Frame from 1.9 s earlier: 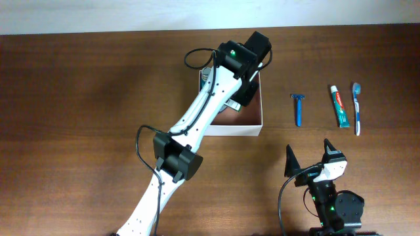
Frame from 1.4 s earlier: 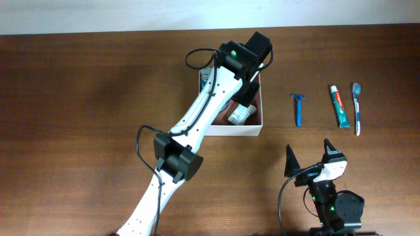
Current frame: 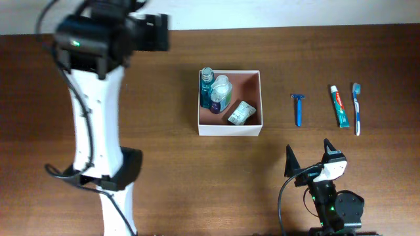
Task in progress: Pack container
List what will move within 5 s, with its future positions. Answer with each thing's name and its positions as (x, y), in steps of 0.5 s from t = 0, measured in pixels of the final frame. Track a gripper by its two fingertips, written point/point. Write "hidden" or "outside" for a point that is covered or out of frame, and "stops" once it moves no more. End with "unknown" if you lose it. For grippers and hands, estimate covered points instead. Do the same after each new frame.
robot's left gripper: (116, 31)/(158, 32) (89, 70)/(125, 64) (93, 74)/(128, 68) stops
robot's right gripper: (289, 146)/(321, 141) (286, 147)/(318, 141) (283, 148)/(311, 141) (315, 115)/(354, 117) (331, 56)/(371, 61) (335, 74)/(370, 76) (327, 94)/(357, 93) (324, 100)/(351, 101) (322, 101)/(349, 102) (324, 104)/(347, 105) (333, 105)/(342, 106)

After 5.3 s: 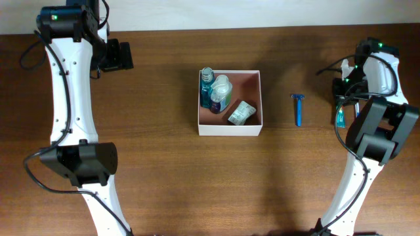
toothpaste tube: (340, 107) (330, 85) (289, 87) (255, 89) (253, 93) (250, 97) (247, 100) stops
blue razor: (298, 109) (298, 109) (298, 109) (298, 109) (298, 109) (298, 109) (298, 109) (298, 109) (298, 109) (297, 107) (292, 94)
robot's right gripper: (336, 105)/(339, 105) (326, 82)/(328, 83) (265, 78)/(268, 78) (248, 83)/(258, 82) (264, 80)/(286, 79) (292, 92)/(315, 94) (290, 102)/(314, 105) (288, 106)/(312, 110) (291, 109)/(315, 111) (294, 109)/(306, 109) (297, 109)/(298, 109)

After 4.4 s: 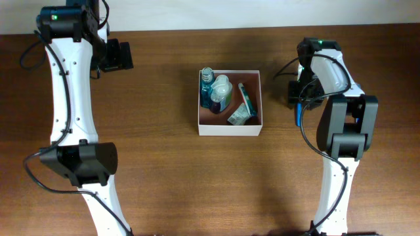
blue razor: (298, 109) (293, 97) (289, 84) (268, 83) (257, 93) (253, 98) stops
robot's right gripper: (293, 108)/(307, 109) (298, 109)/(299, 109) (293, 91)/(293, 91) (259, 80)/(261, 80) (262, 79)/(277, 80) (332, 88)/(361, 95) (354, 106)/(382, 115) (349, 107)/(376, 115) (345, 112)/(371, 119) (346, 115)/(369, 121) (352, 116)/(353, 116)

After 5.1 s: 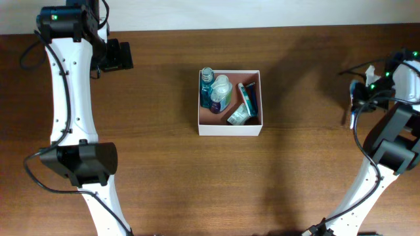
blue and white toothbrush: (353, 104) (346, 104) (339, 104) (337, 104) (337, 104) (337, 104) (337, 104) (331, 94) (306, 80) (270, 82) (258, 83)
robot's right gripper: (352, 110)/(352, 110) (357, 78)/(358, 78) (341, 96)/(348, 99) (338, 102)/(346, 105) (333, 99)/(341, 102) (333, 101)/(341, 103) (335, 106)/(337, 107) (330, 100)/(330, 100) (292, 79)/(292, 79) (261, 84)/(261, 84) (253, 79)/(253, 79)

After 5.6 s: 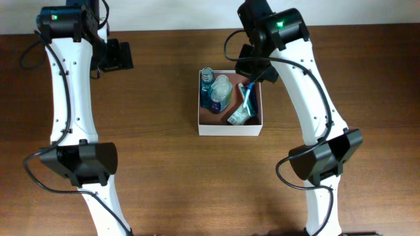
blue and white toothbrush: (251, 85) (241, 93) (231, 103) stops
robot's right gripper: (252, 77)/(252, 78) (243, 88)/(243, 89) (239, 91)/(247, 95) (279, 91)/(295, 99) (297, 114)/(337, 121) (302, 140)/(343, 147) (301, 138)/(342, 143) (300, 129)/(339, 129) (301, 145)/(338, 144) (296, 144)/(331, 142) (295, 140)/(330, 137)

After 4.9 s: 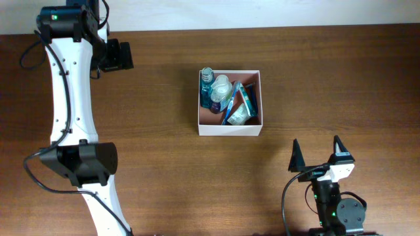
robot's left gripper: (93, 74)/(129, 68) (93, 74)/(129, 68) (93, 74)/(129, 68) (93, 74)/(129, 68) (102, 69)/(136, 64) (116, 101)/(151, 102) (116, 137)/(151, 138) (118, 149)/(152, 150) (112, 150)/(148, 151) stops

